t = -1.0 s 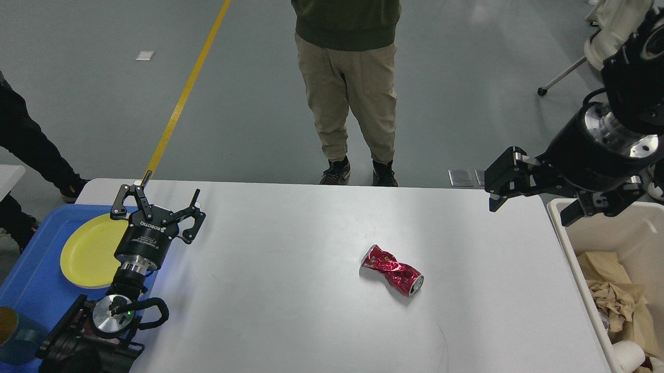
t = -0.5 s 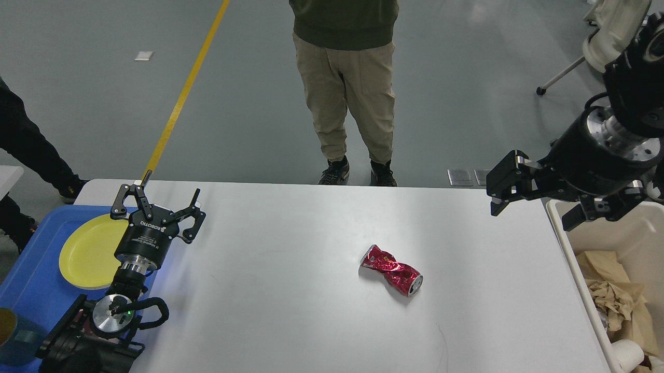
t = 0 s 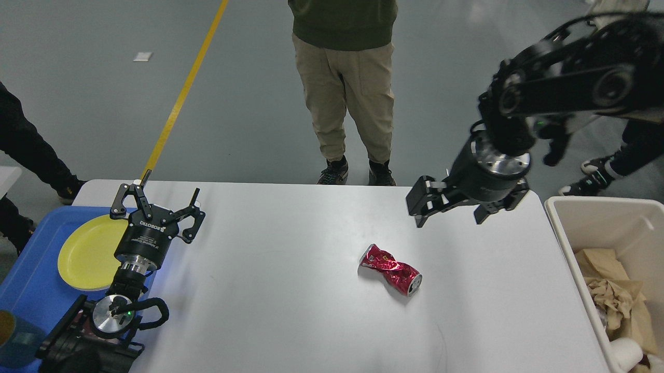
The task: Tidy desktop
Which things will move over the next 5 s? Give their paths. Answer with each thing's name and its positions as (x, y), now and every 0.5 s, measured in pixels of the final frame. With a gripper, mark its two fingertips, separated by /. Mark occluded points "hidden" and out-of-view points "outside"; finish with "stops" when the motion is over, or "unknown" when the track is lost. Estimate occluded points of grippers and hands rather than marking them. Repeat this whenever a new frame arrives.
crushed red soda can: (391, 270) (391, 270) (391, 270) (390, 270) (390, 270) (391, 272) (403, 272) (437, 228) (467, 194) hidden hidden
robot's right gripper: (416, 222)/(469, 219) (369, 255)/(411, 250) (380, 282)/(411, 263) (387, 281)/(420, 265) (387, 282)/(418, 269) (393, 287)/(411, 280) (410, 287)/(410, 287) (431, 253)/(431, 253) (481, 203)/(481, 203) (588, 189)/(588, 189) outside

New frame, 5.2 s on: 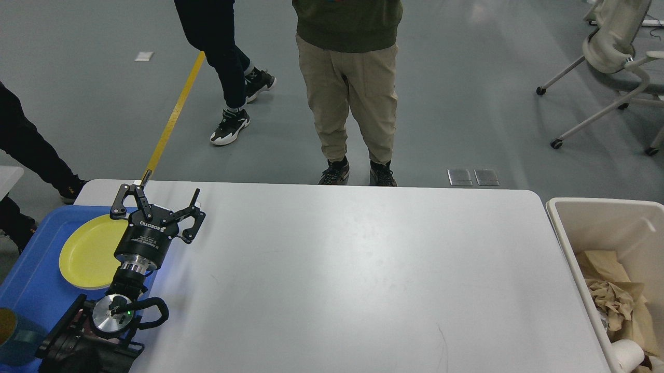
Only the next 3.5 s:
crushed red soda can: hidden hidden (657, 309) (637, 325) stops
robot's right gripper: outside (657, 334)/(657, 334) (634, 311)/outside (641, 296)/outside outside (616, 151)/(576, 178) (555, 168)/(516, 192) (560, 190)/(519, 209)

